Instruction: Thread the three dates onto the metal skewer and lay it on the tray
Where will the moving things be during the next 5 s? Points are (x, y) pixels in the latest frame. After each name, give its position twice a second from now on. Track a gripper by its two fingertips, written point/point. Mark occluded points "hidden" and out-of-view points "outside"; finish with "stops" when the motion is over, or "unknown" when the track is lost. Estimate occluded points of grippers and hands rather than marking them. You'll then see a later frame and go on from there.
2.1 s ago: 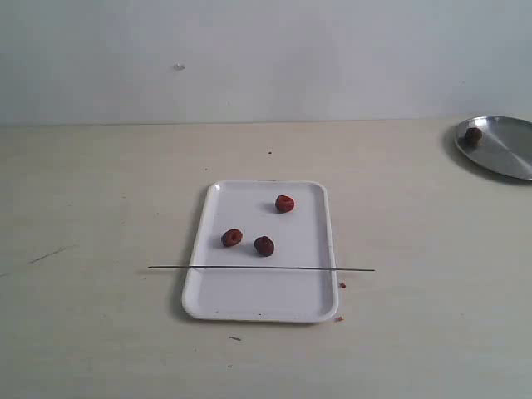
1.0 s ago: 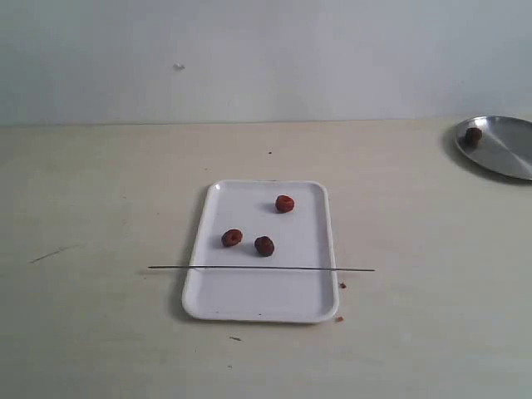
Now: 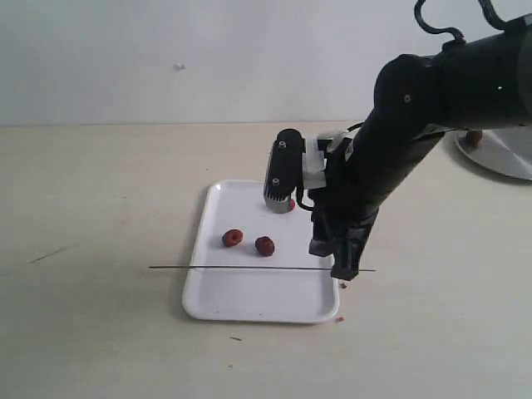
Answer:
thin metal skewer: (262, 268) (262, 268) (262, 268) (263, 264) (271, 235) (289, 170) (377, 68) (397, 125) (396, 140) (393, 138) (383, 131)
reddish-brown date: (232, 238) (232, 238) (232, 238) (232, 238) (232, 238) (232, 238) (232, 238) (242, 234) (274, 224) (251, 226) (225, 233)
dark red date: (264, 246) (264, 246) (264, 246) (264, 246) (264, 246) (264, 246) (264, 246) (274, 243) (306, 234) (283, 235) (257, 241)
robot's left gripper: outside outside outside outside outside outside outside outside (153, 88)/(185, 120) (195, 128)/(224, 164) (200, 165)/(225, 201)
robot's right gripper: (314, 257)/(316, 223) (312, 271)/(312, 243) (313, 288)/(313, 261) (312, 277)/(312, 276) (323, 255)/(323, 253) (319, 221)/(319, 220) (404, 108)/(405, 107) (414, 158)/(416, 157) (413, 171)/(414, 171) (412, 171)/(413, 171) (399, 164)/(400, 164)

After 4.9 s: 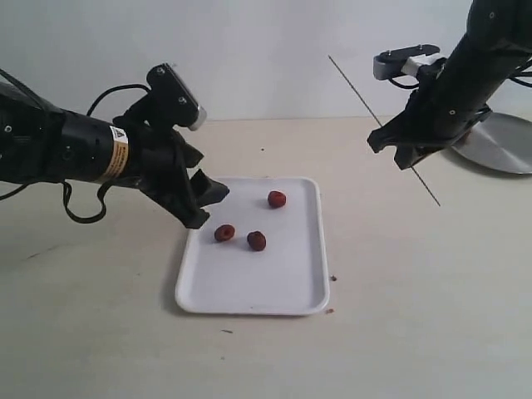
thin metal skewer: (384, 131) (380, 134) (377, 137) (372, 136) (368, 134) (363, 132) stops
reddish-brown date: (224, 233) (226, 233) (227, 233) (228, 233) (230, 233) (231, 232) (234, 231) (236, 231) stops
dark red date: (257, 241) (258, 241) (259, 242) (261, 241) (262, 241) (263, 240) (266, 239) (268, 239) stops
robot's left gripper: (200, 160)/(225, 195) (195, 161)/(215, 202) (189, 180)/(206, 218) (126, 183)/(153, 218) (194, 184)/(197, 227) (198, 195)/(199, 237) (220, 191)/(204, 246) (237, 198)/(216, 251) (242, 204)/(223, 241) (250, 213)/(230, 248) (248, 216)/(230, 243)
robot's right gripper: (400, 165)/(401, 165) (391, 180)/(392, 179) (391, 175)/(392, 175) (389, 168)/(390, 168) (380, 169)/(382, 169) stops

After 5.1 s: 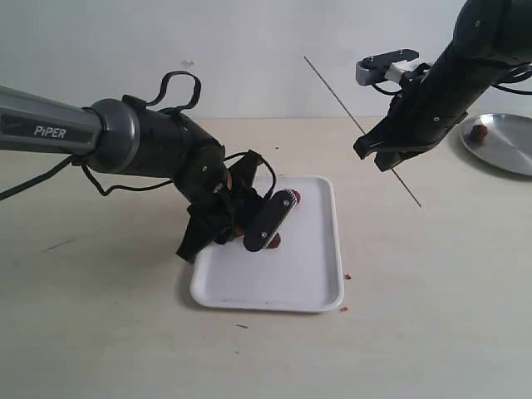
thin metal skewer: (362, 131) (362, 131) (362, 131) (362, 131) (362, 131) (362, 131) (362, 131) (362, 131) (354, 137) (314, 173) (278, 166)
reddish-brown date: (239, 230) hidden hidden hidden hidden hidden (244, 227) (250, 203) (255, 179) hidden (205, 29)
robot's left gripper: (245, 220)/(228, 244) (253, 229)/(234, 251) (253, 227)/(237, 250) (248, 230)/(236, 255) (250, 223)/(236, 257) (252, 220)/(240, 254) (243, 218)/(233, 252) (244, 227)/(240, 243) (251, 154)/(254, 171) (215, 66)/(228, 62) (208, 32)/(218, 18)
robot's right gripper: (380, 167)/(381, 166) (380, 166)/(381, 166) (380, 166)/(381, 166) (380, 166)/(381, 166) (380, 166)/(381, 166) (380, 166)/(381, 166) (379, 166)/(381, 166) (379, 165)/(381, 165) (379, 168)/(380, 167) (332, 206)/(332, 206) (292, 209)/(293, 209)

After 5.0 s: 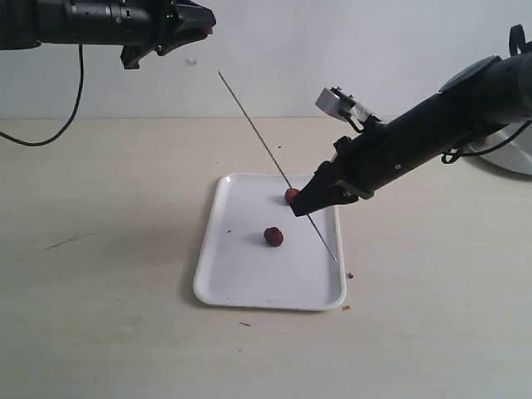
thin metal skewer: (278, 166) (273, 150) (277, 163) (276, 161) (274, 160) (271, 162) (269, 163) (269, 162) (268, 161) (267, 157) (264, 138)
reddish-brown date: (205, 29) (209, 24) (181, 29) (178, 47) (175, 64) (185, 62) (189, 61) (184, 62) (189, 65) (203, 74) (233, 92)
robot's left gripper: (208, 32)/(218, 18) (214, 29)/(221, 11) (187, 38)/(191, 20) (185, 56)/(190, 41) (178, 68)/(185, 55) (195, 64)/(203, 52) (191, 55)/(199, 43) (186, 64)/(195, 54) (195, 65)/(204, 55) (202, 77)/(211, 68) (234, 92)/(244, 85)
robot's right gripper: (292, 209)/(293, 209) (287, 194)/(287, 194) (296, 211)/(297, 211) (296, 211)/(297, 210) (296, 211)/(297, 210) (292, 213)/(292, 213) (292, 214)/(292, 214) (292, 213)/(292, 213) (291, 213)/(292, 213) (289, 210)/(290, 210) (281, 195)/(281, 195)

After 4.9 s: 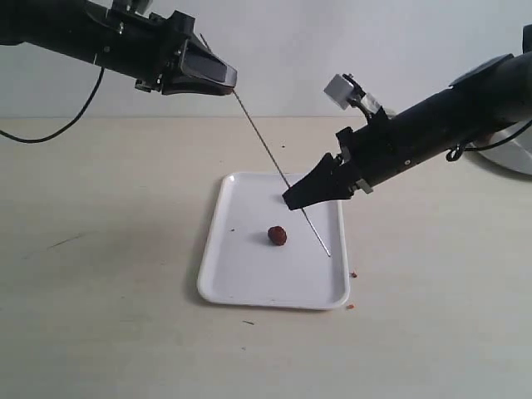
thin metal skewer: (265, 145) (258, 114) (261, 107) (275, 103) (323, 111) (336, 124) (335, 123) (335, 123) (335, 123) (335, 125) (332, 138)
reddish-brown date: (228, 88) (252, 107) (264, 122) (285, 134) (329, 139) (340, 149) (340, 148) (340, 148) (340, 148) (340, 150) (341, 164)
robot's left gripper: (230, 90)/(240, 83) (253, 109)/(264, 103) (261, 126)/(284, 119) (243, 134)/(267, 134) (225, 154)/(247, 170) (246, 185)/(266, 212) (268, 204)/(295, 231) (259, 226)/(282, 254) (266, 232)/(282, 251) (269, 235)/(279, 248) (254, 173)/(265, 178)
robot's right gripper: (284, 201)/(284, 201) (273, 178)/(274, 178) (270, 164)/(271, 164) (270, 155)/(271, 155) (330, 167)/(331, 167) (335, 168)/(336, 168) (335, 167)/(336, 167) (335, 167)/(336, 167) (335, 167)/(336, 167) (335, 167)/(336, 167) (349, 200)/(349, 199)

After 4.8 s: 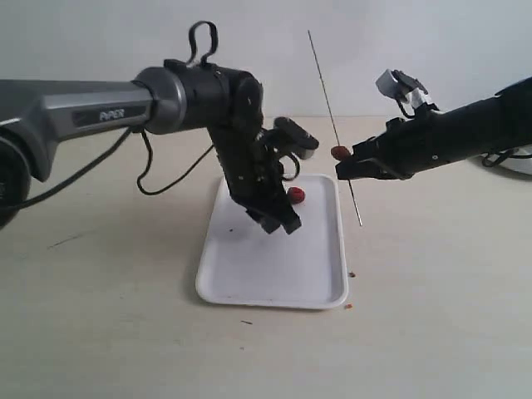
thin metal skewer: (335, 128) (327, 154) (320, 179) stops
reddish-brown date: (341, 153) (342, 179) (343, 206) (344, 210) stops
robot's left gripper: (264, 222)/(275, 234) (228, 115)/(237, 109) (216, 97)/(224, 87) (234, 106)/(242, 98) (232, 106)/(240, 97) (226, 104)/(235, 96) (228, 105)/(236, 96) (238, 110)/(246, 102) (227, 108)/(235, 99) (229, 105)/(237, 96) (245, 110)/(253, 102)
robot's right gripper: (336, 172)/(337, 172) (360, 229)/(360, 228) (349, 231)/(349, 230) stops

